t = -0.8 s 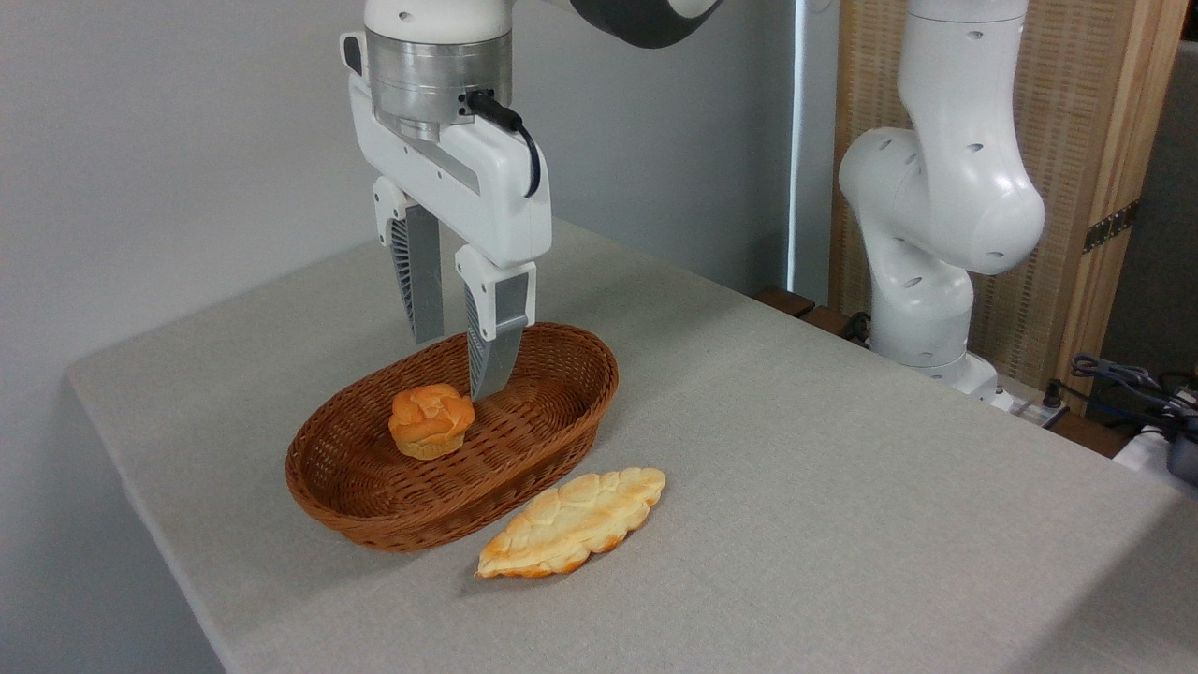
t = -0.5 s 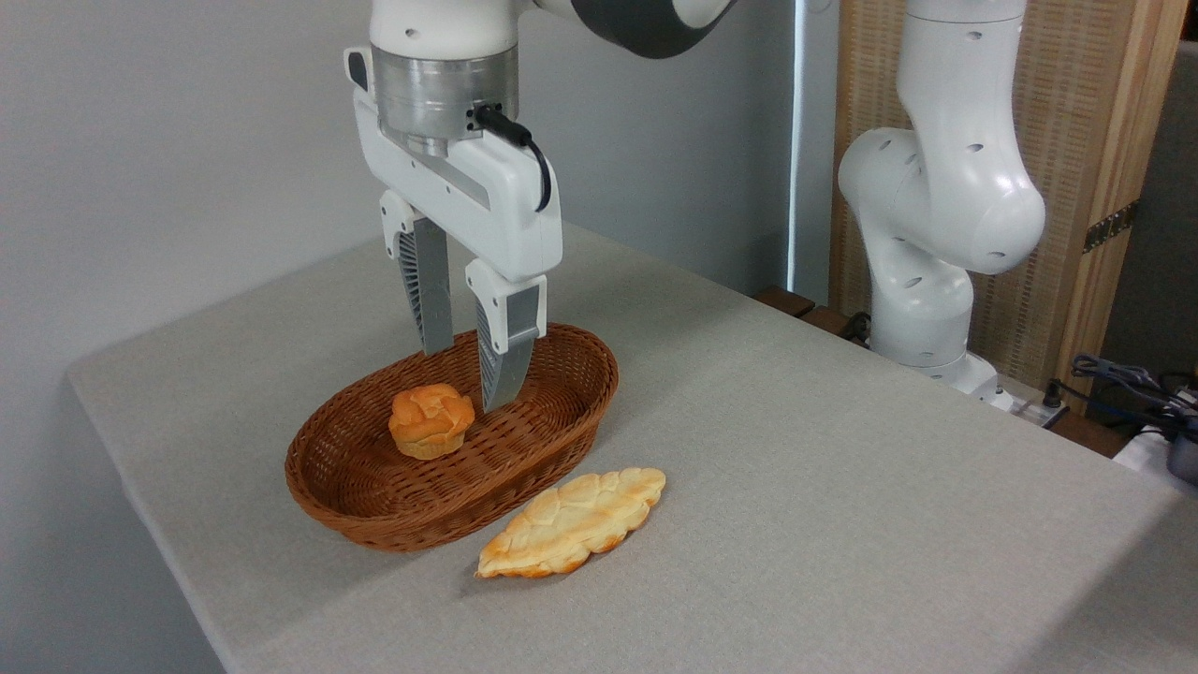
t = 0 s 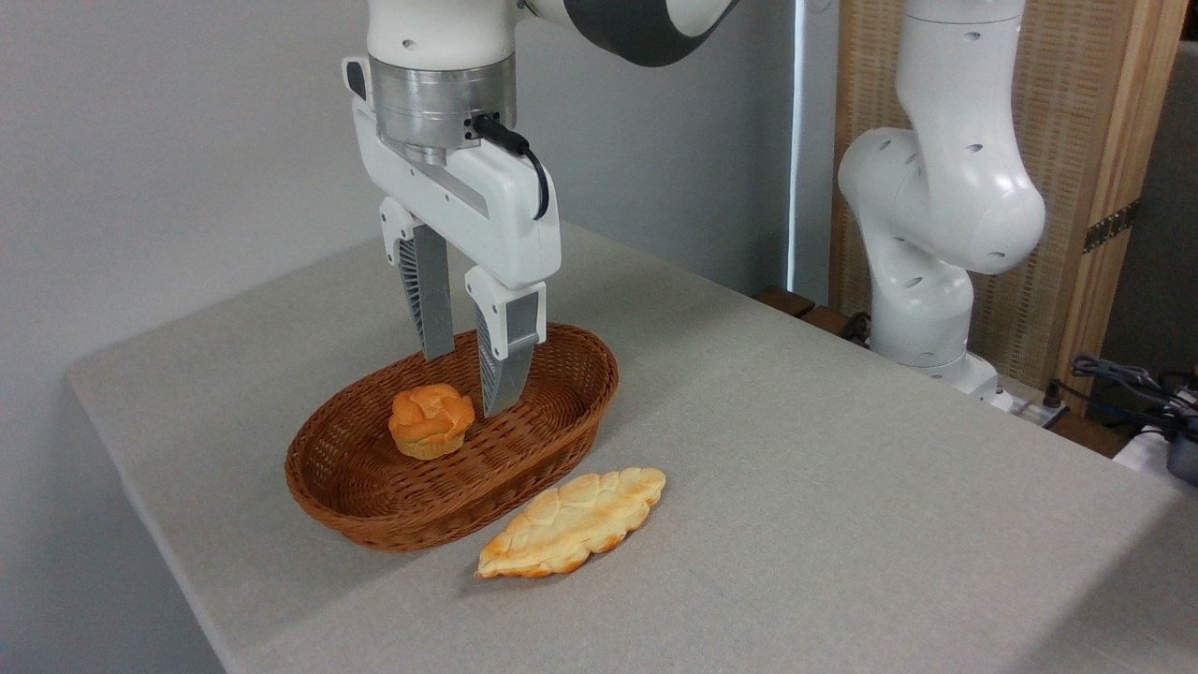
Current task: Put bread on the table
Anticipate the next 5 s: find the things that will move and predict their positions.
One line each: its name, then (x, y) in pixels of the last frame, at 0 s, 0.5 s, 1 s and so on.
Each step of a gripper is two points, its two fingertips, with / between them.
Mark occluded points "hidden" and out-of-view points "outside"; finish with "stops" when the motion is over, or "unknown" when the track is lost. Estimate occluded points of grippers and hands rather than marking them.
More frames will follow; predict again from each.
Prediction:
round orange bread roll: (431, 421) (431, 421) (431, 421) (431, 421) (431, 421) (431, 421) (433, 424) (433, 430) (420, 428) (414, 426) (475, 469)
white gripper with grey fingers: (434, 359)/(490, 417) (423, 343)/(474, 397) (409, 343)/(447, 395) (405, 353)/(435, 403) (417, 378)/(447, 427) (429, 403)/(459, 451) (431, 409)/(455, 447) (430, 410)/(450, 442) (415, 400)/(435, 433) (405, 393)/(428, 428) (456, 432)/(495, 469)

